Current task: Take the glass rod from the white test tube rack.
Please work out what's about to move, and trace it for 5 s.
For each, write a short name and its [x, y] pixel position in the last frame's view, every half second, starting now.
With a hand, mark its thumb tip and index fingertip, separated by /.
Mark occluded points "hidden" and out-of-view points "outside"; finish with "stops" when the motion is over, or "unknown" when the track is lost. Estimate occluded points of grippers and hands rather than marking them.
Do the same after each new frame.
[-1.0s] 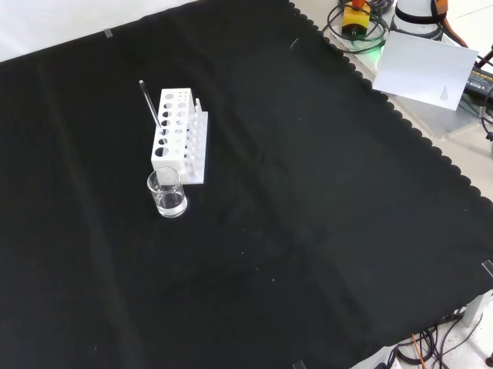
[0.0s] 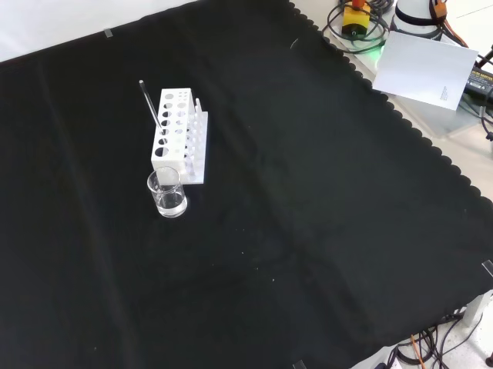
white five-fingered robot hand: outside outside outside [161, 3]/[123, 0] [149, 32]/[112, 30] [145, 51]/[111, 50] [151, 75]/[122, 75] [154, 83]/[128, 85] [148, 86]/[125, 88] [152, 94]/[132, 97] [153, 94]/[141, 98]

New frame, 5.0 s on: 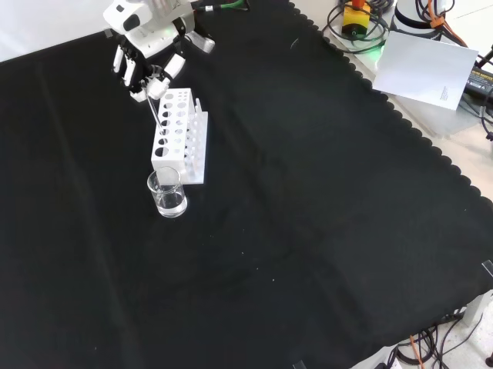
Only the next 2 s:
clear glass rod: [156, 116] [156, 113] [153, 98] [162, 85] [164, 79]
white five-fingered robot hand: [153, 94]/[141, 98] [153, 89]/[142, 92] [150, 66]/[138, 69] [160, 52]/[148, 55] [165, 43]/[152, 45]

